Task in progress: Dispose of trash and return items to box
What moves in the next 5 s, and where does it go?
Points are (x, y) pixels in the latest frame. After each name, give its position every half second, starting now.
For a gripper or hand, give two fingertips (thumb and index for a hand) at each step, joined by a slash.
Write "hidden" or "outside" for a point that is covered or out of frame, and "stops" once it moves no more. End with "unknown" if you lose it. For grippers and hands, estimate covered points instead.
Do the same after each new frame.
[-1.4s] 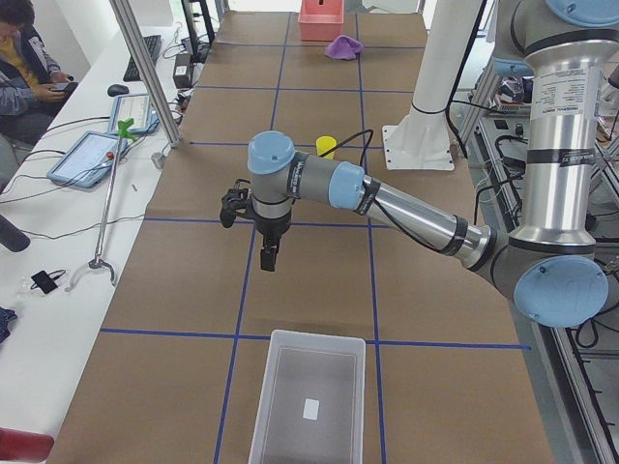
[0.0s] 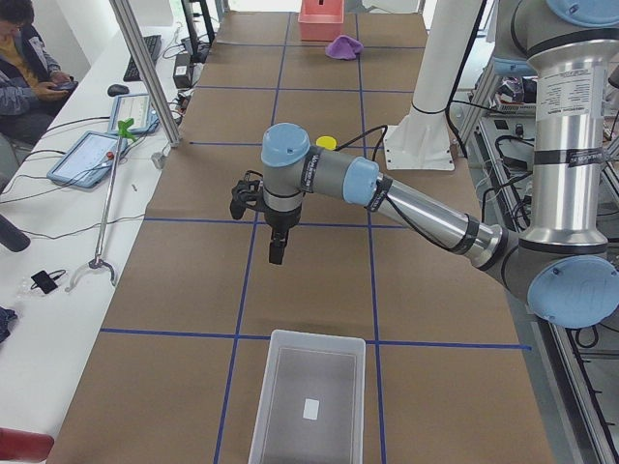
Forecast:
yellow cup: (326, 149) hidden hidden hidden hidden (326, 149) (326, 149) (325, 148) (311, 143) (297, 137) (289, 179)
hand on the left: (58, 85)/(67, 92) (58, 85)/(66, 92) (57, 86)/(66, 93) (58, 88)/(66, 94) (59, 91)/(68, 95) (58, 90)/(66, 95) (50, 83)/(57, 88) (43, 76)/(48, 82) (37, 74)/(42, 80) (31, 71)/(36, 78) (26, 69)/(31, 76)
hand on the right: (63, 78)/(70, 83) (62, 78)/(69, 83) (62, 78)/(68, 83) (63, 78)/(69, 83) (64, 78)/(70, 83) (65, 77)/(72, 83) outside outside outside (23, 58)/(32, 64) (20, 58)/(28, 64)
robot's left gripper: (277, 263)/(284, 232) (278, 261)/(285, 231) (276, 248)/(279, 219) (290, 188)/(287, 166) (318, 165)/(314, 149) (326, 162)/(322, 147) (328, 161)/(324, 146) (333, 160)/(329, 148) (330, 148)/(330, 148) (309, 133)/(309, 132) (288, 182)/(288, 182)
robot's right gripper: (321, 6)/outside (321, 6)/outside (321, 7)/outside (321, 7)/outside (321, 7)/outside (322, 7)/(319, 0) (322, 8)/(320, 0) (322, 8)/(320, 0) (322, 8)/(320, 0) (323, 11)/(320, 4) (324, 25)/(321, 17)

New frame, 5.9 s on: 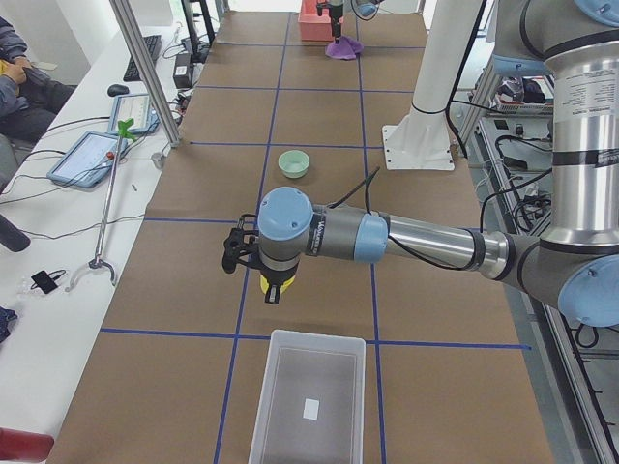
yellow cup: (277, 280) (288, 322) (296, 350) hidden hidden (282, 351) stops
purple cloth: (343, 47) (343, 47) (341, 42) (335, 31) (331, 19) (327, 7) (326, 5) (326, 6) (326, 10) (328, 19) (328, 19)
hand on the left: (21, 67)/(26, 74) (21, 66)/(26, 73) (20, 64)/(25, 72) (18, 61)/(23, 69) (15, 58)/(20, 67) (12, 56)/(17, 64) (13, 57)/(18, 65) (14, 59)/(19, 67) (18, 60)/(23, 68) (27, 62)/(32, 69) (38, 67)/(44, 74)
hand on the right: (23, 62)/(32, 67) (25, 64)/(34, 68) (26, 64)/(36, 68) (26, 62)/(36, 65) (24, 60)/(33, 64) (22, 58)/(30, 63) (21, 58)/(29, 63) (20, 57)/(28, 62) (19, 56)/(27, 62) (20, 55)/(27, 61) (36, 57)/(44, 63)
robot's left gripper: (275, 291)/(275, 290) (281, 333)/(281, 332) (299, 364)/(299, 363) (305, 378)/(305, 377) (299, 368)/(299, 367) (283, 358)/(284, 356) (266, 341)/(268, 330) (249, 269)/(253, 238) (267, 189)/(264, 165) (291, 167)/(285, 149) (295, 178)/(288, 161)
robot's right gripper: (337, 45)/(334, 38) (338, 46)/(338, 45) (339, 38)/(339, 38) (334, 25)/(334, 25) (327, 11)/(327, 11) outside outside outside outside (320, 1)/outside (315, 1)/outside

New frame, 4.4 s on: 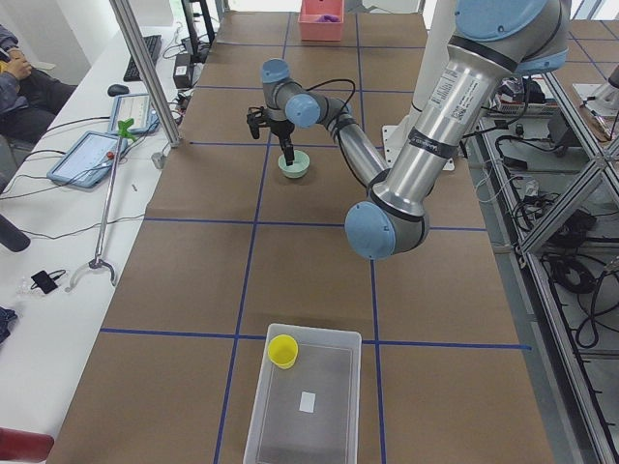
pale green bowl: (293, 163) (293, 163) (293, 163) (287, 159) (276, 152) (267, 184) (272, 267) (292, 376) (299, 401) (305, 408) (310, 416)
hand on the left: (25, 61)/(30, 69) (36, 66)/(42, 73) (47, 72)/(54, 78) outside outside outside (5, 111)/(9, 117) outside outside outside (59, 99)/(66, 105)
hand on the right: (17, 54)/(24, 61) (33, 57)/(41, 63) (49, 60)/(58, 65) (44, 48)/(50, 50) (21, 22)/(18, 21) (33, 40)/(32, 43) (55, 69)/(61, 75) (64, 75)/(72, 81) (68, 77)/(75, 83) (70, 79)/(76, 84) (72, 80)/(78, 86)
robot's left gripper: (289, 166)/(283, 148) (293, 176)/(287, 159) (299, 182)/(293, 166) (300, 178)/(299, 175) (291, 164)/(291, 163) (266, 182)/(266, 181) (258, 297)/(258, 296) (279, 405)/(280, 403) (296, 434)/(296, 433) (304, 438)/(304, 436) (310, 440)/(310, 438)
robot's right gripper: (321, 2)/outside (316, 0)/outside (316, 7)/(314, 1) (317, 11)/(316, 5) (316, 14)/(315, 8) stops

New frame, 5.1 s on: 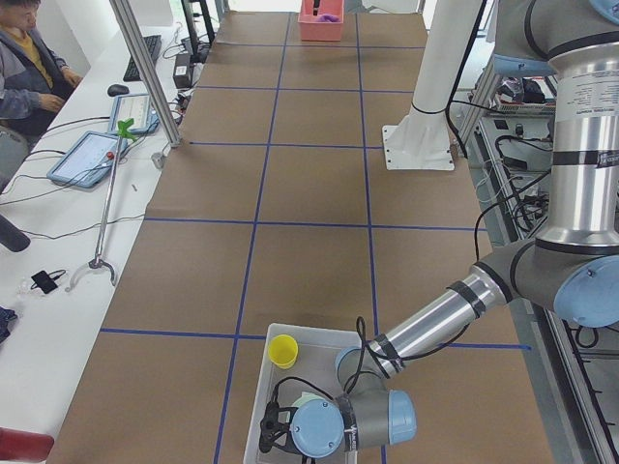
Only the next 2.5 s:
hand on the left: (59, 99)/(66, 105) (63, 99)/(69, 104) (66, 95)/(72, 100) (69, 90)/(75, 95) (72, 86)/(77, 90) outside
hand on the right: (73, 80)/(78, 86) (71, 82)/(78, 87) (68, 82)/(75, 87) (64, 80)/(71, 85) (60, 78)/(68, 83) (60, 76)/(66, 83)
robot's left gripper: (309, 441)/(310, 436) (276, 405)/(282, 369) (268, 320)/(276, 286) (278, 280)/(286, 249) (279, 276)/(286, 246) (276, 281)/(283, 251)

